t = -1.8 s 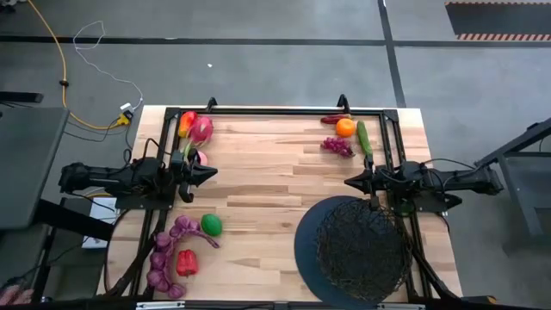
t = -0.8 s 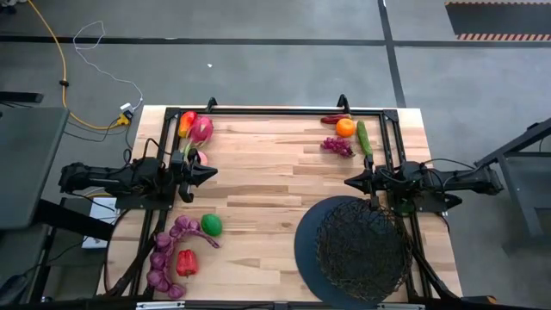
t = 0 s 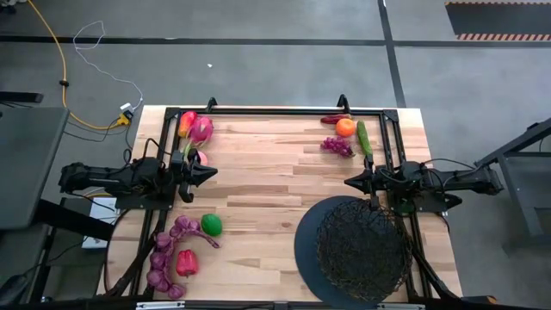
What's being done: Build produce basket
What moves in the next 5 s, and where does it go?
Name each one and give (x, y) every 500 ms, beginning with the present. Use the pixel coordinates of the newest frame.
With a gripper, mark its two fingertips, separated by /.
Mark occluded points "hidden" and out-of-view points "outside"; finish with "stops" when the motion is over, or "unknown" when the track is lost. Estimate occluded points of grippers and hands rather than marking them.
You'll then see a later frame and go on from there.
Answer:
robot's left gripper: (218, 172)/(218, 172) (218, 172)/(218, 172) (202, 148)/(202, 149) (211, 129)/(215, 135) (194, 145)/(210, 151) (184, 151)/(202, 156) (188, 154)/(205, 158) (188, 154)/(205, 158) (188, 159)/(206, 164) stops

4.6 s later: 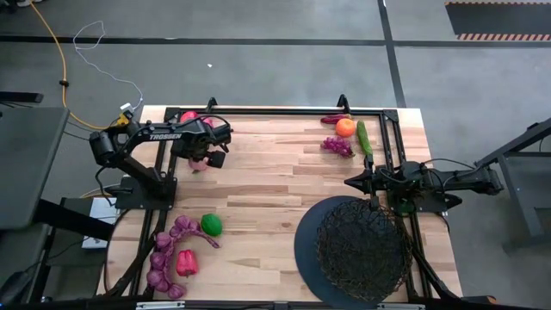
pink peach: (198, 160) (198, 160) (216, 141) (232, 135) (241, 142) (248, 148) (257, 150) (262, 150) stops
robot's left gripper: (189, 159)/(206, 164) (191, 160)/(206, 165) (207, 146)/(220, 149) (226, 125)/(233, 133) (241, 141)/(241, 152) (242, 149)/(241, 162) (255, 145)/(256, 161) (260, 144)/(262, 161) stops
robot's right gripper: (344, 182)/(344, 182) (344, 182)/(344, 182) (344, 182)/(344, 182) (344, 182)/(344, 182) (344, 177)/(344, 176) (358, 165)/(358, 165) (360, 146)/(360, 146) (324, 153)/(327, 142) (289, 167)/(289, 140) (264, 162)/(264, 136) (261, 162)/(261, 136)

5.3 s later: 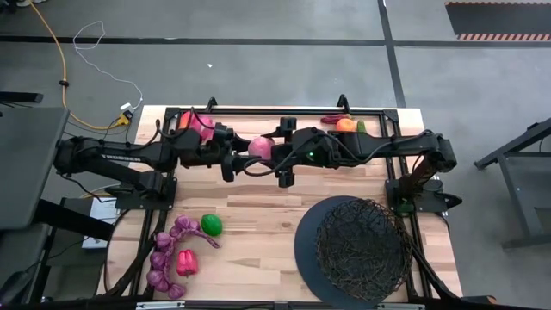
pink peach: (262, 150) (285, 144) (308, 138) (328, 139) (331, 165) (333, 192) hidden hidden hidden hidden (352, 228)
robot's left gripper: (260, 148)/(261, 161) (242, 130)/(245, 153) (241, 132)/(243, 156) (245, 134)/(247, 157) (245, 134)/(247, 157) (244, 133)/(247, 156) stops
robot's right gripper: (262, 159)/(262, 138) (300, 150)/(304, 128) (317, 147)/(321, 131) (323, 143)/(326, 126) (323, 154)/(323, 139) (331, 198)/(329, 187) (352, 215)/(356, 202) (359, 232)/(368, 216) (353, 234)/(365, 222) (352, 233)/(365, 223) (351, 238)/(366, 225)

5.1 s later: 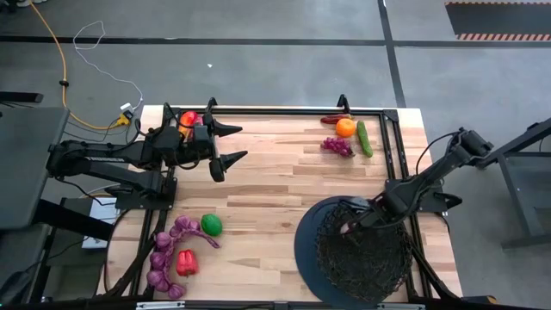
green cucumber: (364, 139) (364, 139) (364, 139) (364, 139) (364, 139) (364, 139) (364, 139) (365, 137) (360, 122) (334, 116) (310, 136)
robot's left gripper: (243, 130)/(247, 152) (241, 129)/(245, 150) (232, 127)/(234, 145) (232, 126)/(234, 145) (231, 124)/(234, 143) (231, 124)/(234, 143) (231, 124)/(234, 143) (231, 124)/(234, 143) (231, 123)/(234, 143) (231, 125)/(234, 145) (234, 133)/(233, 153)
robot's right gripper: (353, 240)/(368, 226) (337, 194)/(344, 189) (322, 157)/(325, 138) (318, 148)/(324, 125) (337, 135)/(356, 126) (360, 150)/(380, 144) (360, 151)/(376, 147) (365, 151)/(372, 149) (367, 133)/(373, 131) (326, 131)/(329, 128) (304, 158)/(305, 152)

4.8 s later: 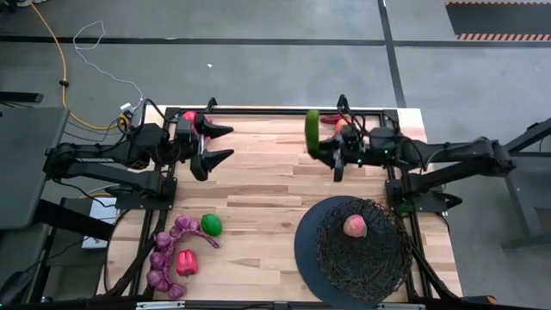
green cucumber: (312, 133) (307, 139) (307, 140) (307, 142) (319, 174) (350, 227) (358, 253) (366, 271) stops
robot's right gripper: (308, 152)/(309, 146) (304, 158)/(305, 152) (304, 159)/(305, 153) (304, 160)/(305, 154) (324, 191)/(323, 184) (373, 245)/(372, 239) (380, 264)/(380, 257) (386, 273)/(383, 266) (393, 279)/(386, 265) (367, 242)/(367, 226) (306, 162)/(310, 151)

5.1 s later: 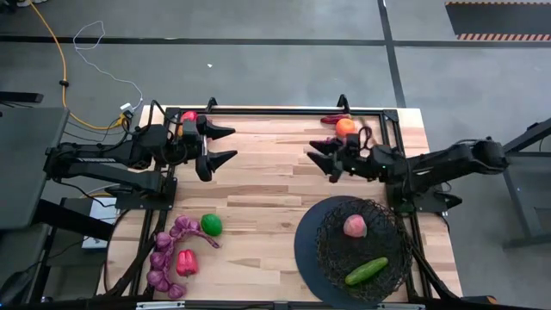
green lime: (211, 225) (211, 225) (211, 225) (211, 225) (211, 225) (211, 225) (220, 214) (245, 178) (269, 152) (282, 157) (282, 157)
robot's left gripper: (235, 131)/(237, 152) (236, 133)/(238, 153) (236, 135)/(240, 152) (217, 204)/(209, 225) (218, 211)/(208, 230) (218, 209)/(209, 227) (218, 208)/(211, 221) (260, 162)/(260, 180) (273, 142)/(274, 158) (286, 148)/(286, 162) (288, 148)/(288, 163)
robot's right gripper: (307, 154)/(309, 144) (297, 162)/(300, 147) (296, 161)/(300, 146) (296, 163)/(300, 147) (297, 165)/(301, 150) (297, 165)/(301, 150) (297, 165)/(301, 151) (303, 160)/(306, 142) (300, 163)/(303, 145) (285, 171)/(286, 154) (279, 171)/(280, 156)

